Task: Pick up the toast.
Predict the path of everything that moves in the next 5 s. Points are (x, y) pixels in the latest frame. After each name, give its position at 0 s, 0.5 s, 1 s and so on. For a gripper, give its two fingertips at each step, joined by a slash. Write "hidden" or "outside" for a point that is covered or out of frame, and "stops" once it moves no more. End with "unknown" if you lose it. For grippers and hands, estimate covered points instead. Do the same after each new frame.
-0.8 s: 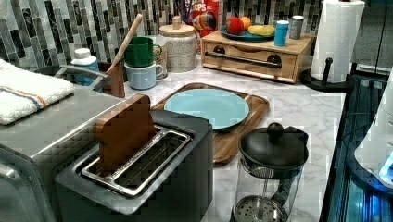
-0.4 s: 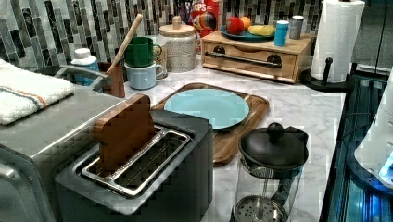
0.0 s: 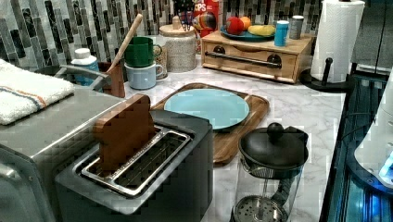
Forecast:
brown toast slice: (126, 142) (126, 142) (126, 142) (126, 142) (126, 142) (126, 142) (126, 142) (124, 141) (123, 136) (126, 109) (125, 68)
black gripper with blue fingers: (185, 31)/(188, 31) (182, 48)/(186, 48) (162, 58)/(166, 58) (140, 64)/(176, 65) (119, 72)/(172, 74) (103, 79)/(159, 84) (109, 94)/(156, 104) (119, 115)/(147, 123) (125, 123)/(141, 129) (131, 98)/(145, 104) (132, 63)/(145, 68)

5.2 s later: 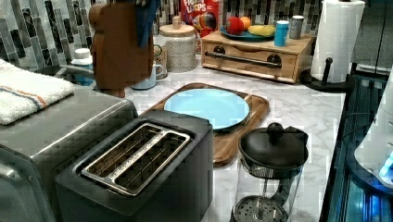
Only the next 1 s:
brown toast slice: (122, 45) (148, 15) (191, 23)
black gripper with blue fingers: (130, 43)/(142, 47) (153, 13)/(163, 16) (192, 20)/(200, 23)

